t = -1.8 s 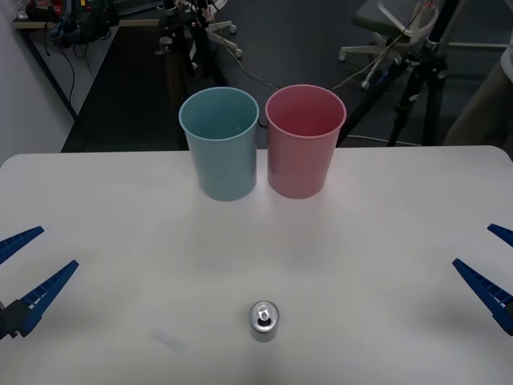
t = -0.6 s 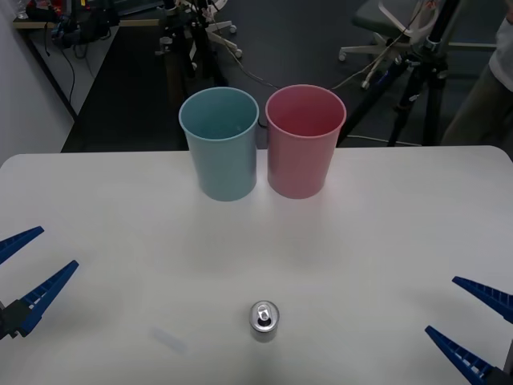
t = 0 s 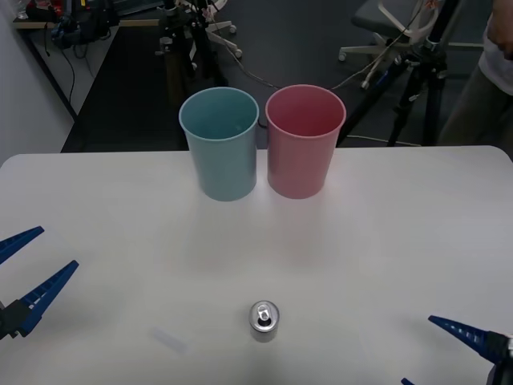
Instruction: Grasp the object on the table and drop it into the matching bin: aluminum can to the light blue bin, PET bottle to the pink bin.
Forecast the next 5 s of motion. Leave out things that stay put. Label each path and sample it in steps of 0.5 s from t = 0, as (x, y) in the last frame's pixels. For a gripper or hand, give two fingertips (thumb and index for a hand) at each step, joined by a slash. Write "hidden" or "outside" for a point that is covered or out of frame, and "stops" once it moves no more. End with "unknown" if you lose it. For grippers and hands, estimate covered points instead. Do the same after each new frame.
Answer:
aluminum can: (264, 322) (264, 322) (264, 322) (264, 322) (264, 322) (264, 322) (264, 322) (264, 322) (259, 320) (262, 310) (269, 284)
human hand on the left: (511, 44)/(508, 58) (505, 37)/(489, 58) (487, 34)/(473, 55) (477, 31)/(463, 52) (470, 28)/(457, 50) (464, 25)/(450, 47) (458, 23)/(445, 45) (457, 22)/(443, 43) (457, 22)/(443, 43) (464, 14)/(450, 33) (470, 8)/(456, 26)
human hand on the right: outside outside (511, 52)/(502, 57) (505, 47)/(492, 52) (500, 43)/(487, 48) (495, 39)/(481, 44) (491, 35)/(477, 40) (489, 34)/(476, 38) (489, 34)/(476, 38) (494, 28)/(482, 32) (503, 17)/(492, 21)
robot's right gripper: (408, 381)/(432, 323) outside/(392, 341) outside/(347, 332) (289, 371)/(318, 319) (271, 355)/(303, 306) (252, 345)/(284, 299) (237, 337)/(270, 292) (231, 334)/(264, 291) (242, 315)/(250, 305) (247, 304)/(249, 301) (255, 276)/(258, 273)

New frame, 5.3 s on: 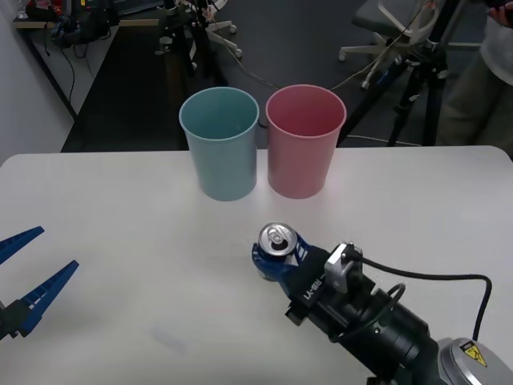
aluminum can: (276, 252) (282, 180) (260, 126) (236, 95) (223, 77) (220, 74) (220, 73) hidden hidden hidden hidden
robot's right gripper: (260, 234)/(263, 231) (272, 158)/(276, 156) (246, 107)/(249, 105) (219, 73)/(222, 72) (212, 62)/(215, 61) (210, 59)/(213, 58) (198, 64)/(226, 54) (188, 67)/(235, 50) (194, 72)/(242, 53) (233, 121)/(278, 91) (309, 186)/(347, 148)

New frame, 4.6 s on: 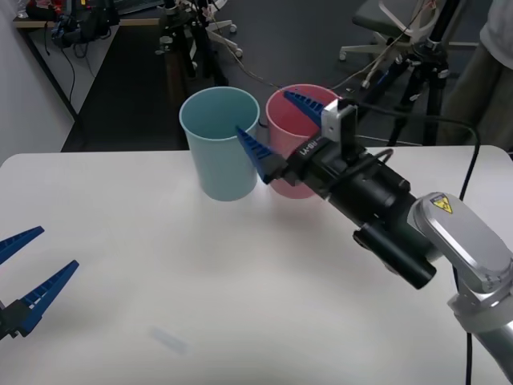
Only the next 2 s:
robot's right gripper: (246, 134)/(289, 102) (324, 199)/(361, 159) (388, 248)/(422, 204) (429, 270)/(464, 227) (436, 277)/(470, 233)

